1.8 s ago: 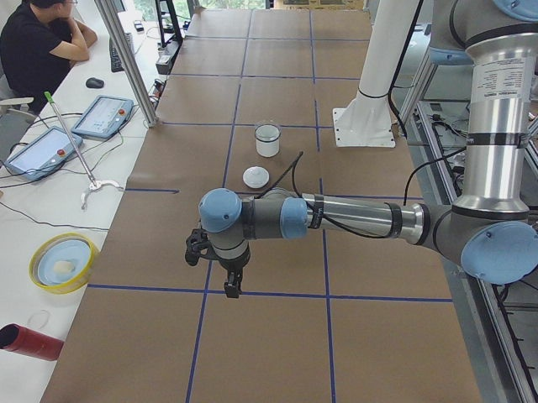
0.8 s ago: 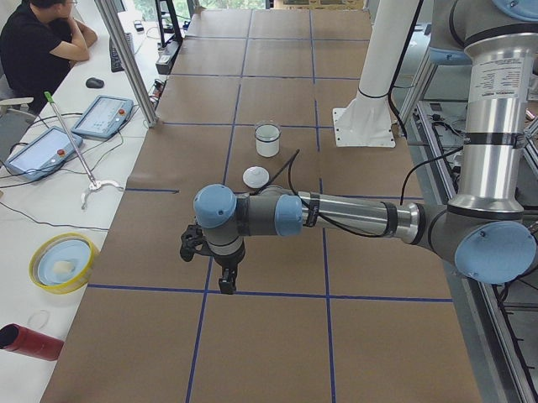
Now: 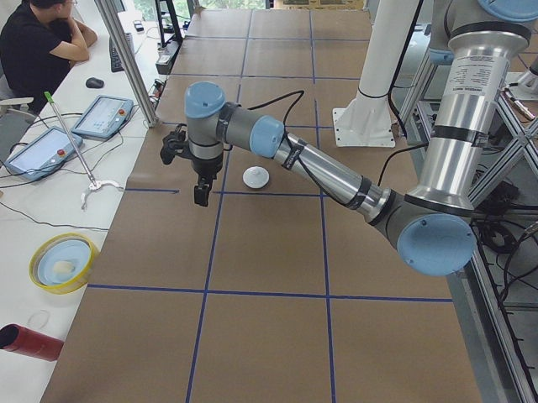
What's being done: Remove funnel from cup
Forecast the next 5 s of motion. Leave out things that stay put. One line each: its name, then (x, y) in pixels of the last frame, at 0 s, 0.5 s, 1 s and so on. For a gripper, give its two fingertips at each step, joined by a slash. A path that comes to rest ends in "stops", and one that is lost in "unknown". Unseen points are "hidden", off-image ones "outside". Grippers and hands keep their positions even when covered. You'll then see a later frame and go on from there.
clear funnel: hidden hidden (267, 132) (267, 132) (268, 132) (269, 132) (269, 132) (266, 125) (258, 114) (250, 102) (231, 102)
robot's left gripper: (204, 206)/(213, 181) (217, 161)/(226, 141) (235, 140)/(242, 124) (254, 143)/(259, 128) (264, 146)/(267, 134) (268, 145)/(270, 138) (270, 140)/(270, 140) (270, 137)/(270, 136) (264, 128)/(264, 127) (251, 112)/(252, 111) (220, 114)/(221, 112)

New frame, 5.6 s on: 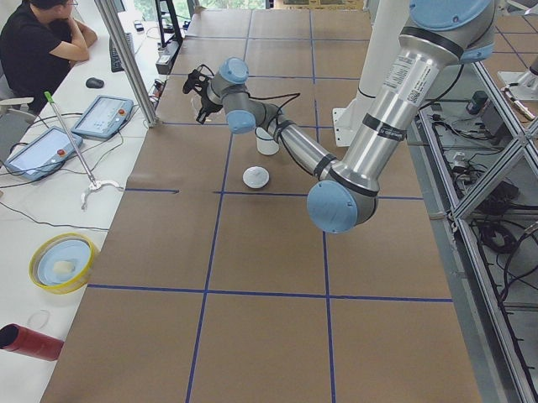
clear funnel: (204, 107) (206, 123) (208, 139) (209, 149) (207, 154) (206, 156) stops
robot's left gripper: (192, 132)/(193, 131) (206, 149)/(206, 148) (211, 159)/(211, 158) (208, 164)/(208, 163) (207, 167)/(207, 166) (205, 172)/(209, 157) (211, 165)/(217, 146) (229, 163)/(235, 143) (241, 164)/(244, 145) (248, 169)/(251, 153) (251, 180)/(254, 164)

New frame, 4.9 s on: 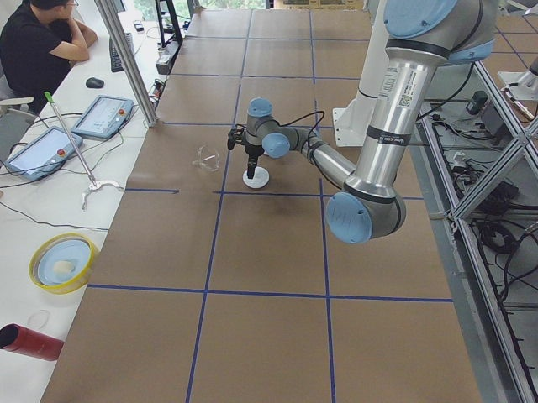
round white lid: (256, 176) (256, 176) (256, 176) (256, 176) (256, 176) (258, 158) (261, 136) (264, 120) (265, 123) (267, 125) (267, 127)
robot's left gripper: (251, 179)/(254, 163) (251, 180)/(254, 167) (252, 179)/(254, 168) (254, 177)/(256, 168) (254, 175)/(255, 169) (255, 165)/(256, 159) (257, 135)/(258, 130) (264, 115)/(264, 110) (267, 119)/(267, 113) (267, 123)/(266, 118) (267, 125)/(266, 120)

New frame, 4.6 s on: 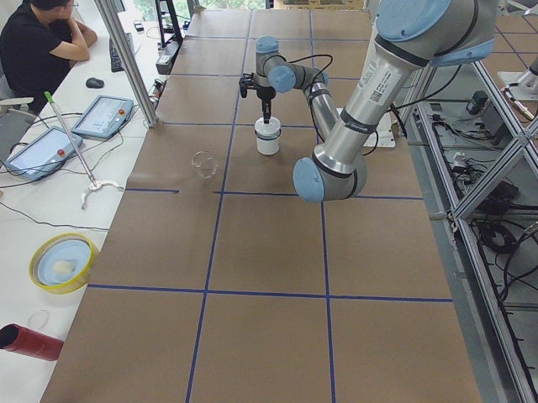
robot's left gripper: (267, 124)/(266, 118) (267, 125)/(266, 120) (267, 126)/(267, 120) (267, 126)/(267, 121) (268, 127)/(267, 112) (264, 120)/(264, 105) (236, 124)/(241, 109) (209, 156)/(219, 139) (200, 233)/(216, 210) (227, 286)/(239, 257) (235, 306)/(245, 276)

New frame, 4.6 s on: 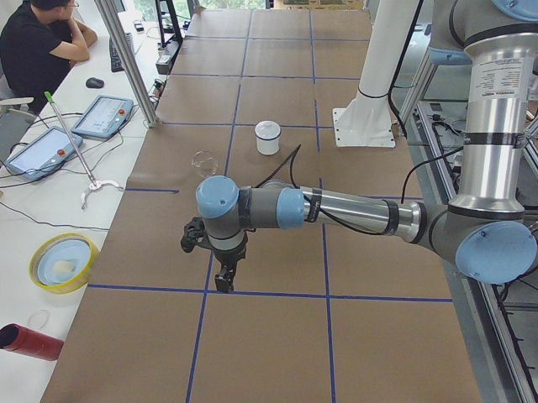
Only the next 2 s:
robot's left gripper: (233, 292)/(244, 262) (235, 308)/(245, 278) (236, 304)/(244, 273) (234, 302)/(242, 271) (232, 300)/(241, 270)

